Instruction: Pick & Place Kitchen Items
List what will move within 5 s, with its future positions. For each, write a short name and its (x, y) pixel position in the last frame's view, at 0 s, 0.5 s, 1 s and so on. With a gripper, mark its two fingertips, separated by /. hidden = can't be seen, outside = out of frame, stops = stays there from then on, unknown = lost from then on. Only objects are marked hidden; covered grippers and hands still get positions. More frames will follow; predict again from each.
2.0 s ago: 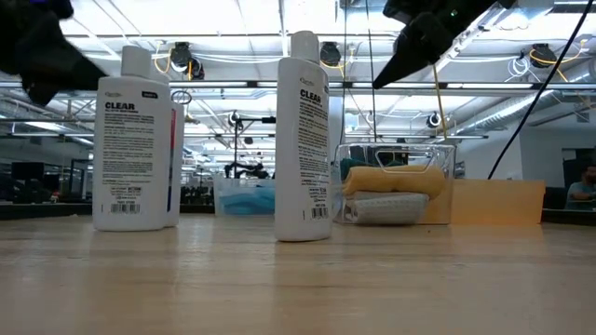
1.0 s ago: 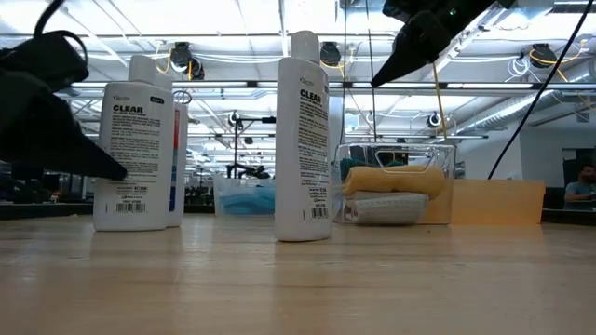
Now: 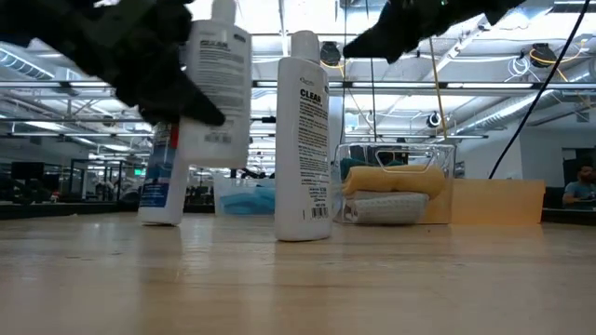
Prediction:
white plastic bottle: (217, 89) (255, 81) (225, 108) (200, 152) (212, 154) (218, 154) stops
white bottle with blue and red label: (167, 155) (196, 182) (215, 208) stops
white plastic bottle: (304, 142) (304, 142) (304, 142) (304, 142) (304, 142) (304, 142) (304, 142) (304, 142) (301, 142) (292, 141) (291, 141)
robot's left gripper: (224, 125)/(224, 121) (262, 112)/(264, 108) (234, 141)/(235, 138) (209, 185)/(208, 183) (210, 200)/(209, 196) (207, 191)/(204, 180) (195, 146)/(189, 127) (192, 139)/(187, 119) stops
robot's right gripper: (347, 52)/(347, 54) outside/(335, 6) (327, 40)/(322, 52) (325, 35)/(320, 48) (325, 35)/(320, 48) (320, 30)/(314, 45) (283, 39)/(277, 55) (241, 62)/(236, 78) (235, 65)/(234, 81) (234, 71)/(233, 86) (229, 79)/(228, 93)

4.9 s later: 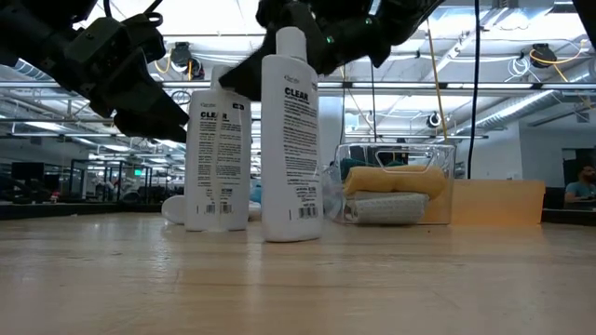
white plastic bottle: (218, 154) (218, 154) (222, 142) (228, 128) (231, 119) hidden hidden hidden hidden hidden hidden
robot's left gripper: (193, 139)/(190, 121) (193, 139)/(191, 122) (193, 139)/(191, 122) (193, 139)/(190, 122) (193, 139)/(191, 122) (194, 137)/(192, 119) (195, 136)/(193, 119) (195, 136)/(194, 119) (195, 136)/(194, 118) (204, 146)/(212, 130) (201, 186)/(217, 179)
robot's right gripper: (231, 86)/(230, 100) (228, 81)/(228, 91) (228, 82)/(227, 87) (228, 81)/(227, 84) (256, 45)/(256, 49) (314, 40)/(314, 43) (373, 52)/(375, 53) (415, 103)/(418, 103) (415, 117)/(417, 117) (399, 104)/(402, 105) (382, 76)/(391, 81)

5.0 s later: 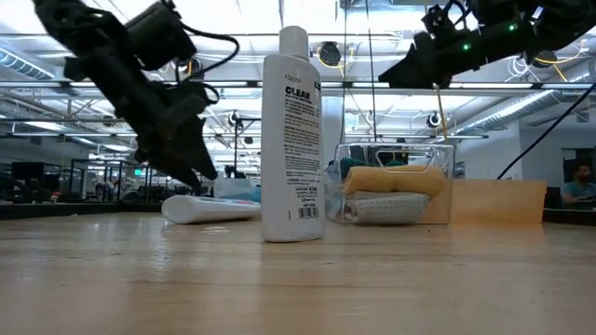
white bottle with blue and red label: (215, 208) (219, 198) (223, 188) (244, 132) (276, 44) (282, 28) (283, 29) (299, 20) (382, 91) (413, 155) (416, 175)
robot's left gripper: (201, 186)/(217, 179) (202, 218)/(220, 219) (199, 226)/(208, 229) (221, 152)/(225, 149) (274, 59)/(275, 51) (276, 66)/(277, 58) (275, 70)/(276, 62) (274, 75)/(276, 56) (274, 79)/(276, 51) stops
robot's right gripper: (382, 76)/(391, 81) (380, 78)/(389, 82) (380, 77)/(388, 82) (379, 73)/(386, 78) (353, 20)/(353, 39) (325, 1)/(323, 22) (317, 2)/(316, 13) outside (387, 49)/(391, 51) (411, 117)/(416, 117) (407, 142)/(412, 142)

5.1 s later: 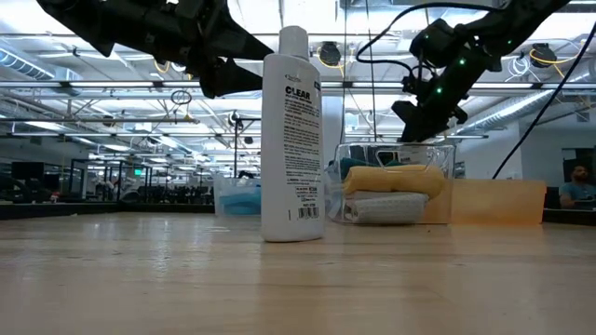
white plastic bottle: (292, 141) (292, 141) (292, 141) (292, 141) (293, 141) (297, 141) (300, 141) (302, 135) (309, 120) (315, 105) (316, 49)
robot's left gripper: (272, 83)/(275, 56) (270, 89)/(270, 55) (250, 90)/(222, 48) (273, 146)/(279, 126) (307, 156)/(327, 142) (316, 155)/(319, 153) (319, 157)/(322, 154) (320, 157)/(322, 155) (322, 159)/(324, 157) (329, 142)/(332, 138) (319, 15)/(321, 6)
robot's right gripper: (407, 142)/(413, 141) (398, 113)/(414, 112) (393, 71)/(404, 73) (385, 48)/(391, 52) (378, 27)/(379, 36) (337, 34)/(330, 52) (309, 35)/(300, 62) (313, 27)/(300, 57) (301, 44)/(294, 64) (307, 34)/(304, 43) outside

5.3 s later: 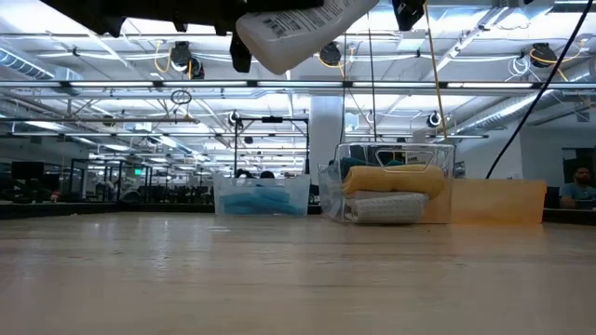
white plastic bottle: (315, 8) (317, 7) (347, 14) (390, 44) (430, 111) (455, 170) stops
robot's left gripper: (321, 13)/(322, 4) (322, 17)/outside (321, 17)/outside (321, 28)/outside (318, 39)/outside (318, 40)/outside (318, 41)/outside (253, 17)/outside (172, 57)/(152, 26) (146, 76)/(124, 50) (144, 94)/(126, 73)
robot's right gripper: outside outside outside outside (442, 57)/(446, 58) (451, 116)/(455, 116) (441, 122)/(452, 124) (433, 38)/(436, 56) (491, 16)/(487, 35) (470, 64)/(469, 79) (451, 94)/(451, 105)

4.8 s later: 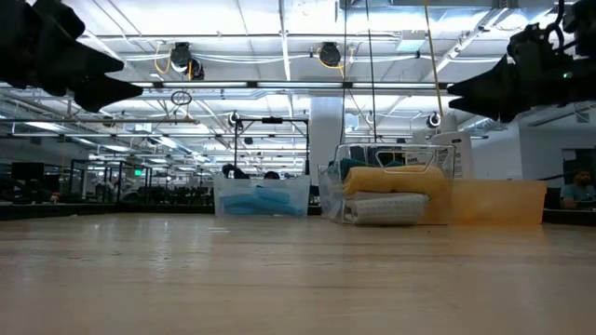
robot's right gripper: (454, 86)/(454, 98) (450, 108)/(450, 118) (451, 117)/(451, 124) stops

